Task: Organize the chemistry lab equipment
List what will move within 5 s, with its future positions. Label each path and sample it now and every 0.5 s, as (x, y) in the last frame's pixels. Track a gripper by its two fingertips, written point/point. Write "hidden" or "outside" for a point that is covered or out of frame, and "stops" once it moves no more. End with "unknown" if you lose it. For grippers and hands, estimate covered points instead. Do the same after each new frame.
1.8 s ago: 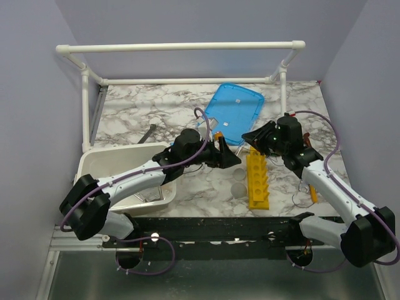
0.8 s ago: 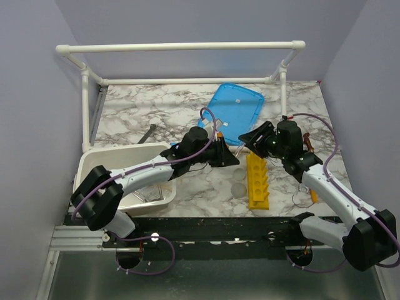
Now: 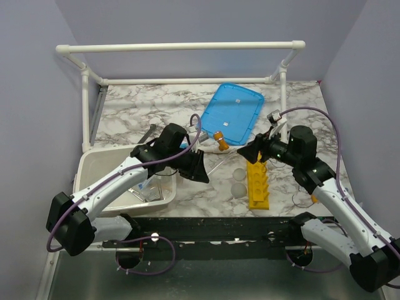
clear glass test tube: (216, 167) (211, 174) (207, 182) (203, 188) (205, 190) (204, 184) (205, 178) (206, 175) (206, 175) (207, 172) (207, 168)
robot's left gripper: (207, 180)/(209, 181) (199, 187)/(201, 189) (196, 189)/(198, 191) (196, 192)/(197, 193) (195, 188)/(200, 194) (191, 177)/(199, 183) (196, 175)/(201, 176) (200, 172)/(202, 173) (200, 173)/(201, 174) (198, 174)/(199, 174) (197, 166)/(199, 166)
robot's right gripper: (238, 150)/(247, 144) (222, 171)/(226, 158) (211, 188)/(212, 172) (205, 190)/(206, 177) (205, 189)/(205, 183) (205, 186)/(206, 181) (204, 184)/(205, 178) (205, 182)/(206, 177) (204, 182)/(205, 177) (201, 183)/(207, 168) (210, 166)/(223, 152)

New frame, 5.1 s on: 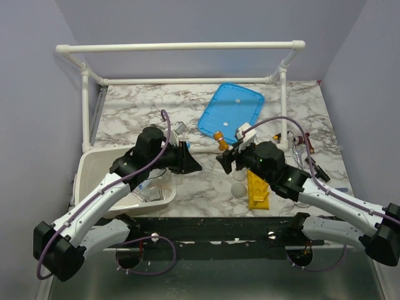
clear glass test tube: (208, 167) (229, 176) (247, 182) (257, 184) (258, 185) (258, 185) hidden hidden (258, 187) stops
robot's left gripper: (199, 166)/(201, 167) (225, 169)/(227, 171) (240, 174)/(243, 177) (250, 177)/(252, 180) (253, 176)/(255, 180) (256, 179)/(257, 182) (253, 180)/(256, 186) (252, 174)/(260, 193) (225, 151)/(238, 172) (173, 140)/(193, 150) (173, 139)/(193, 148)
robot's right gripper: (217, 156)/(232, 144) (263, 124)/(282, 127) (268, 130)/(287, 133) (283, 129)/(302, 135) (281, 132)/(300, 138) (281, 134)/(300, 140) (280, 137)/(299, 142) (278, 138)/(297, 143) (263, 143)/(279, 145) (245, 164)/(263, 165) (243, 182)/(260, 181)

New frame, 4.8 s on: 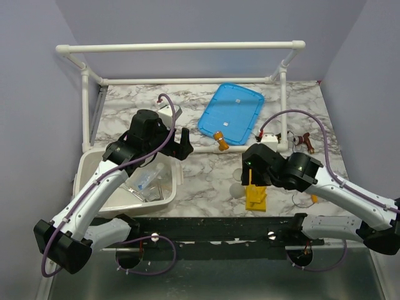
robot's left gripper: (173, 139)/(193, 148) (173, 140)/(193, 148) (174, 140)/(193, 149) (175, 140)/(194, 149) (175, 141)/(194, 150) (176, 142)/(195, 151) (177, 142)/(195, 151) (167, 138)/(187, 146) (157, 132)/(178, 138) stops
robot's right gripper: (243, 178)/(261, 177) (248, 182)/(257, 182) (252, 182)/(257, 182) (256, 182)/(260, 182) (256, 183)/(260, 183) (253, 178)/(257, 178) (245, 179)/(261, 178) (232, 158)/(249, 155) (230, 165)/(242, 162) (233, 165)/(242, 161) (237, 165)/(246, 162)

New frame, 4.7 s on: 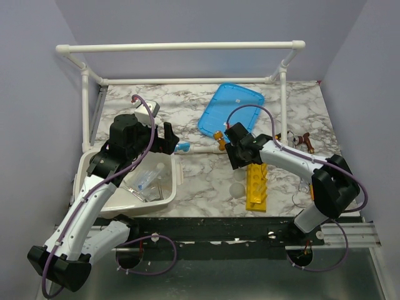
yellow test tube rack: (257, 179) (259, 180) (260, 180) (263, 181) stops
small round watch glass: (239, 174) (239, 174) (239, 174) (239, 174) (237, 173) (237, 170) (242, 159) (244, 148) (224, 146) (189, 169) (187, 174)
white plastic bin: (126, 178) (126, 178) (126, 178) (127, 178) (130, 177) (137, 176) (157, 174) (174, 172) stops
metal tongs: (134, 191) (134, 191) (134, 191) (134, 190) (136, 189) (141, 188) (157, 187) (170, 185) stops
clear bag with blue items: (146, 181) (146, 181) (146, 181) (146, 181) (148, 181) (153, 181) (171, 180) (185, 179) stops
small white-capped bottle: (161, 170) (161, 170) (161, 170) (161, 170) hidden hidden hidden hidden (206, 167) (206, 167) hidden
small glass beaker: (153, 194) (153, 194) (153, 194) (154, 194) (155, 194) (159, 194) (178, 193) (194, 192) stops
robot's left gripper: (156, 132)/(178, 138) (156, 132)/(178, 138) (155, 131)/(177, 137) (154, 131)/(176, 137) (159, 150)/(180, 153) (187, 170)/(193, 171) (204, 169)/(210, 169) (220, 161)/(226, 160) (184, 145)/(202, 148) (130, 128)/(153, 126) (129, 131)/(152, 128)
robot's right gripper: (235, 165)/(244, 162) (236, 165)/(245, 162) (234, 165)/(243, 162) (241, 168)/(252, 165) (239, 172)/(245, 171) (240, 169)/(240, 169) (249, 154)/(249, 154) (248, 145)/(248, 145) (225, 143)/(225, 143) (189, 168)/(189, 168) (186, 173)/(192, 168)

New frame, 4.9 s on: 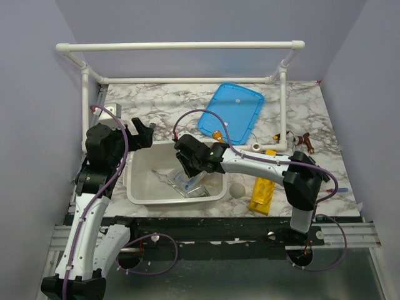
large round watch glass: (237, 190) (237, 190) (237, 190) (237, 190) (237, 190) (237, 190) (234, 184) (225, 170) (217, 156) (203, 160) (190, 173)
robot's left gripper: (129, 131)/(152, 128) (129, 131)/(152, 129) (130, 132)/(152, 130) (131, 132)/(153, 130) (131, 132)/(154, 131) (131, 132)/(154, 131) (131, 132)/(154, 131) (131, 132)/(154, 131) (127, 141)/(150, 138) (124, 143)/(147, 138) (121, 154)/(143, 148)
robot's right gripper: (186, 172)/(191, 169) (183, 168)/(198, 158) (238, 147)/(259, 147) (236, 168)/(252, 165) (231, 182)/(247, 179) (227, 189)/(243, 186) (231, 189)/(244, 187) (238, 169)/(251, 167) (229, 142)/(242, 141) (188, 165)/(199, 159) (186, 175)/(197, 168)

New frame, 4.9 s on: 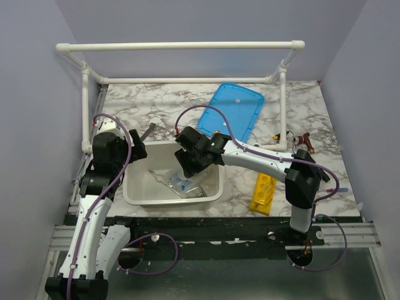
small round watch glass: (183, 174) (183, 173) (183, 173) (184, 172) (187, 172) (190, 172) (191, 172) (195, 173) (202, 173) (209, 173) (214, 173)
large round watch glass: (189, 173) (191, 173) (192, 173) (193, 173) (196, 173) (198, 173) (200, 173) (203, 173) (210, 174) (217, 174) (221, 174)
white plastic bin: (173, 172) (173, 172) (173, 172) (174, 172) (177, 172) (180, 172) (181, 172) (185, 172) (192, 171) (200, 171) (204, 171)
blue plastic lid: (231, 114) (231, 114) (231, 114) (231, 114) (231, 114) (231, 114) (231, 112) (238, 106) (257, 103) (277, 100) (288, 96)
metal tongs: (169, 185) (169, 185) (169, 185) (169, 185) (172, 184) (175, 184) (176, 184) (179, 184) (185, 184) (192, 183) (196, 182)
clear bag with blue items: (184, 179) (184, 179) (184, 179) (184, 179) (187, 179) (190, 179) (191, 179) (194, 179) (201, 179) (207, 179) (211, 179)
small white-capped bottle: (203, 167) (203, 167) (203, 167) (204, 167) (208, 167) (210, 167) (212, 167) (214, 167) (221, 167) (228, 168) (233, 168)
small glass beaker: (194, 193) (194, 193) (194, 193) (194, 193) (197, 193) (200, 193) (201, 193) (204, 193) (210, 193) (217, 193) (221, 193)
robot's left gripper: (120, 150)/(143, 144) (125, 161)/(147, 155) (127, 161)/(148, 156) (131, 161)/(145, 158) (136, 161)/(141, 160) (138, 160)/(142, 160) (141, 160)/(144, 160) (144, 160)/(147, 160) (158, 158)/(161, 158) (157, 139)/(176, 137) (159, 110)/(180, 113)
robot's right gripper: (187, 175)/(198, 168) (184, 174)/(198, 165) (188, 133)/(206, 125) (249, 102)/(261, 105) (247, 117)/(256, 120) (252, 120)/(257, 122) (253, 124)/(253, 124) (263, 103)/(263, 103) (281, 105)/(281, 105) (309, 107)/(309, 107) (326, 106)/(326, 106)

